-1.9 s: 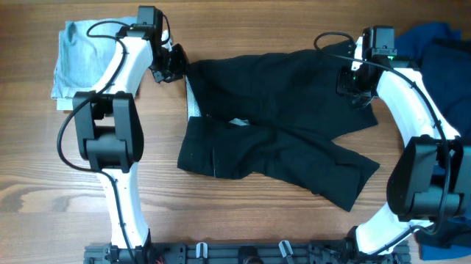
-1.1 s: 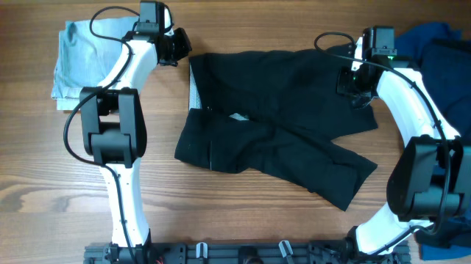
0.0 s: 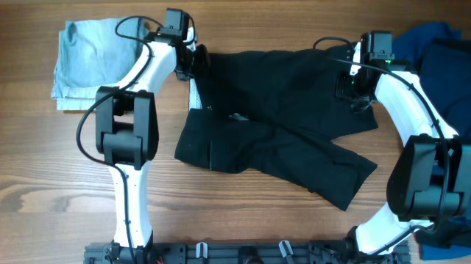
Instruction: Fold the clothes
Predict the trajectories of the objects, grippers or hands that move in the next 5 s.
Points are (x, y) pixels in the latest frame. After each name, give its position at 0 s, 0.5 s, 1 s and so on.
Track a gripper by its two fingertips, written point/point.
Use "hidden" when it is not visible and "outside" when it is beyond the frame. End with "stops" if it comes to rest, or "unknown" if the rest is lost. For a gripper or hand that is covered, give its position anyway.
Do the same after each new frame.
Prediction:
black shorts: (274, 117) (274, 117) (272, 114) (272, 114) (272, 114) (272, 114) (261, 105) (251, 96) (246, 90) stops
robot's left gripper: (208, 70)/(208, 70) (206, 69)/(206, 69) (194, 46)/(194, 46) (159, 57)/(172, 49) (184, 67)/(200, 60) (190, 66)/(192, 65) (185, 49)/(185, 49) (163, 48)/(163, 48) (162, 49)/(163, 48) (162, 49)/(162, 49) (146, 43)/(162, 36)
robot's right gripper: (340, 91)/(350, 93) (339, 91)/(351, 93) (339, 90)/(350, 92) (339, 88)/(351, 90) (338, 89)/(351, 91) (338, 89)/(351, 92) (338, 89)/(351, 91) (338, 83)/(352, 86) (331, 92)/(342, 94) (341, 96)/(341, 96) (335, 90)/(353, 94)

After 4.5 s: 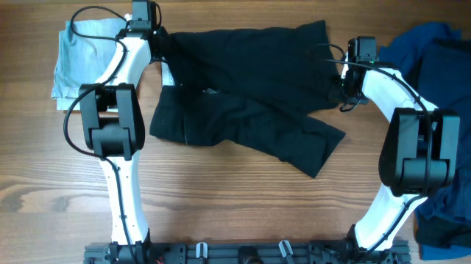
robot's left gripper: (162, 49)/(162, 49) (146, 43)/(162, 36) (123, 70)/(148, 58) (147, 80)/(181, 69) (152, 84)/(185, 73) (152, 84)/(185, 73) (152, 84)/(185, 73) (152, 83)/(185, 72) (152, 83)/(186, 72) (141, 82)/(172, 65) (154, 92)/(180, 75)
robot's right gripper: (341, 96)/(341, 96) (335, 90)/(353, 94) (350, 94)/(371, 103) (326, 135)/(343, 145) (321, 138)/(334, 145) (322, 143)/(323, 144) (316, 150)/(316, 150) (313, 176)/(313, 176) (298, 217)/(302, 218) (294, 169)/(313, 176) (310, 122)/(338, 129)

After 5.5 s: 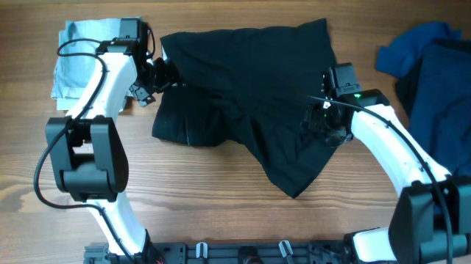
robot's left gripper: (157, 98)/(179, 82) (162, 101)/(185, 86) (168, 103)/(180, 96) (169, 103)/(176, 100) (172, 105)/(199, 90) (175, 112)/(202, 99) (186, 107)/(190, 105) (183, 108)/(192, 103) (180, 106)/(197, 97) (188, 107)/(188, 107) (182, 117)/(182, 117)

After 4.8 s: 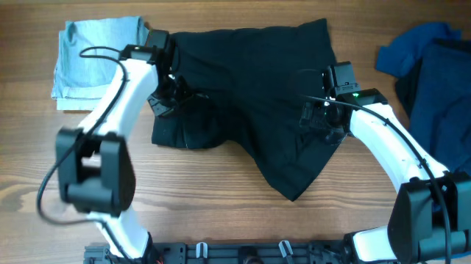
black shorts: (251, 100) (251, 106) (251, 113) (250, 115) (249, 117) (249, 117) (249, 117) (261, 119) (269, 121) stops
robot's left gripper: (184, 111)/(184, 111) (184, 142)/(184, 142) (183, 174)/(188, 174) (170, 174)/(193, 171) (155, 102)/(183, 92) (141, 97)/(166, 83) (144, 93)/(168, 79) (144, 93)/(169, 79) (147, 93)/(174, 79) (164, 101)/(186, 88) (180, 102)/(197, 92)
robot's right gripper: (307, 119)/(342, 125) (308, 126)/(343, 132) (308, 126)/(343, 132) (309, 130)/(341, 135) (319, 130)/(339, 134) (331, 146)/(331, 146) (327, 154)/(327, 154) (341, 158)/(341, 158) (356, 150)/(359, 152) (355, 115)/(368, 124) (349, 106)/(376, 123)

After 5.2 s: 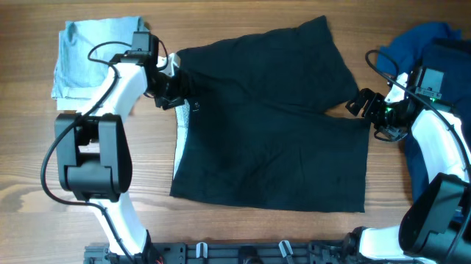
black shorts: (269, 121) (269, 121) (269, 121) (269, 121) (269, 121) (269, 121) (264, 120) (257, 118) (253, 119) (248, 119) (247, 120)
robot's left gripper: (185, 101)/(202, 93) (182, 105)/(199, 97) (185, 108)/(198, 102) (184, 109)/(200, 101) (187, 107)/(199, 101) (193, 108)/(202, 105) (196, 106)/(196, 106) (175, 100)/(175, 100) (169, 116)/(169, 116) (161, 120)/(164, 118) (161, 93)/(177, 85)
robot's right gripper: (349, 106)/(376, 123) (349, 106)/(376, 123) (349, 106)/(376, 123) (349, 106)/(376, 123) (349, 106)/(376, 123) (349, 106)/(376, 123) (349, 105)/(376, 123) (349, 105)/(376, 123) (349, 105)/(376, 123) (349, 105)/(376, 123) (353, 92)/(380, 109)

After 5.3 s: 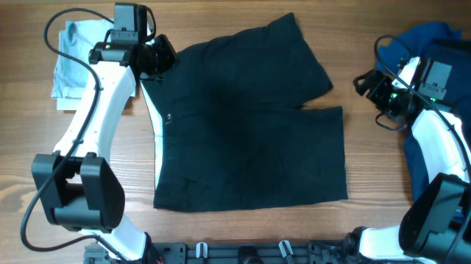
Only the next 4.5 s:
black shorts: (247, 120) (247, 120) (247, 120) (259, 117) (274, 114) (278, 113) stops
robot's left gripper: (169, 59)/(169, 59) (169, 55)/(171, 54) (175, 68)/(176, 68) (182, 71)/(182, 71) (181, 66)/(181, 66) (184, 50)/(184, 50) (190, 54)/(190, 54) (170, 57)/(170, 57) (160, 58)/(161, 58) (174, 74)/(181, 69)
robot's right gripper: (357, 80)/(377, 97) (313, 41)/(313, 41) (304, 71)/(304, 71) (317, 72)/(317, 72) (346, 71)/(346, 71) (346, 61)/(347, 61) (364, 85)/(364, 85) (369, 93)/(371, 93) (367, 90)/(373, 92) (390, 87)/(403, 94)

